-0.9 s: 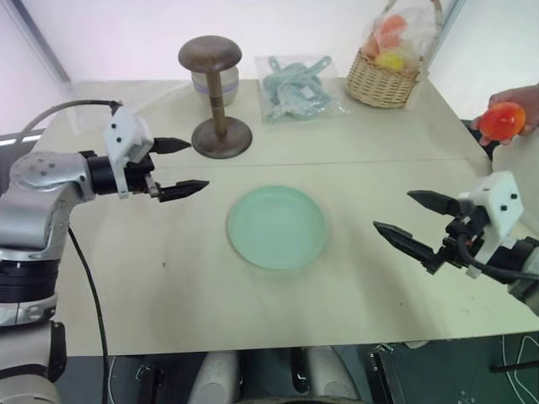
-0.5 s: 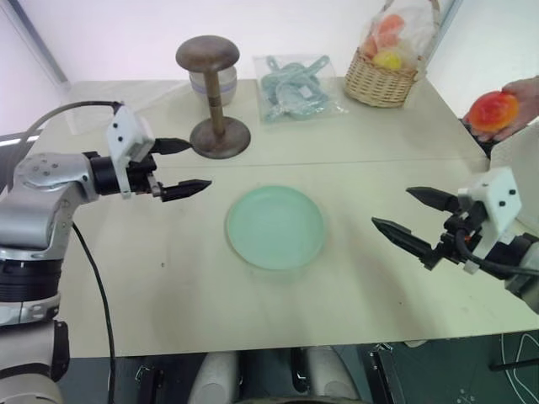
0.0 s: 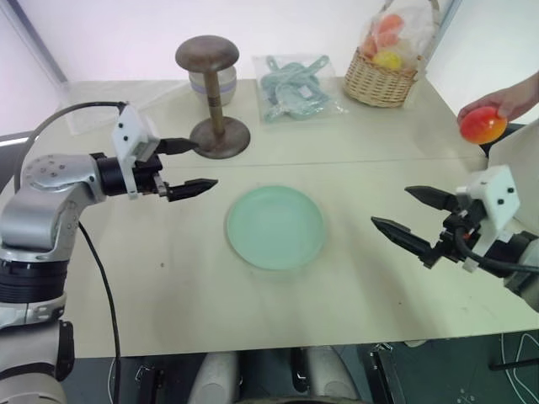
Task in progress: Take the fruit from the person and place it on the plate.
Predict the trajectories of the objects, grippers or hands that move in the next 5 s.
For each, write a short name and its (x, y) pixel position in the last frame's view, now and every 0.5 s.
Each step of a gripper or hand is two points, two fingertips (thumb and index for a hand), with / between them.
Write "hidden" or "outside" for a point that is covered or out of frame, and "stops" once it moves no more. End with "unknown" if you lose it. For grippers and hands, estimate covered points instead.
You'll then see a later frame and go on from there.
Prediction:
red-yellow mango: (483, 125) (458, 117) (328, 123) (330, 131) (332, 128) (334, 125) (332, 121) (336, 121) (337, 115) (301, 214) (291, 216)
left gripper: (200, 145)/(218, 181) (204, 141)/(224, 177) (210, 121)/(234, 155) (206, 123)/(231, 156) (211, 133)/(233, 168) (216, 143)/(235, 180) (218, 142)/(237, 180) (217, 140)/(236, 178) (216, 139)/(235, 177) (216, 137)/(235, 175) (214, 162)/(227, 201)
right gripper: (404, 189)/(371, 217) (406, 192)/(371, 220) (419, 164)/(377, 186) (365, 146)/(327, 158) (357, 132)/(321, 146) (348, 118)/(316, 133) (341, 115)/(307, 132) (344, 108)/(310, 124) (344, 106)/(313, 120) (302, 198)/(283, 230) (294, 203)/(276, 230)
human hand: (501, 114)/(459, 120) (474, 109)/(440, 109) (339, 102)/(307, 105) (339, 109)/(307, 115) (341, 106)/(308, 113) (344, 103)/(309, 111) (344, 99)/(306, 108) (347, 96)/(307, 113) (345, 76)/(302, 121) (499, 125)/(488, 125) outside

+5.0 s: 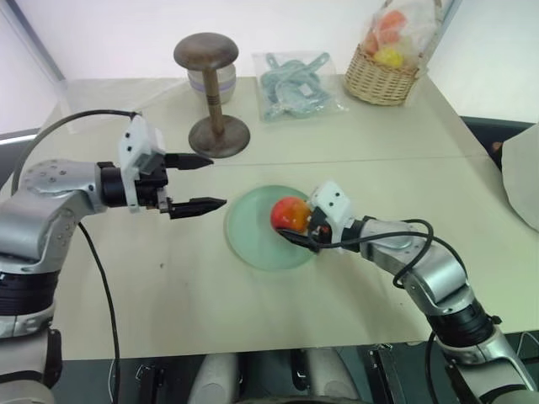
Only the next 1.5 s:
red-yellow mango: (291, 216) (285, 217) (279, 218) (270, 221)
left gripper: (214, 162)/(227, 201) (210, 172)/(220, 213) (206, 182)/(212, 224) (204, 190)/(206, 233)
right gripper: (294, 203)/(276, 230) (295, 198)/(276, 226) (296, 193)/(276, 222) (309, 179)/(286, 211)

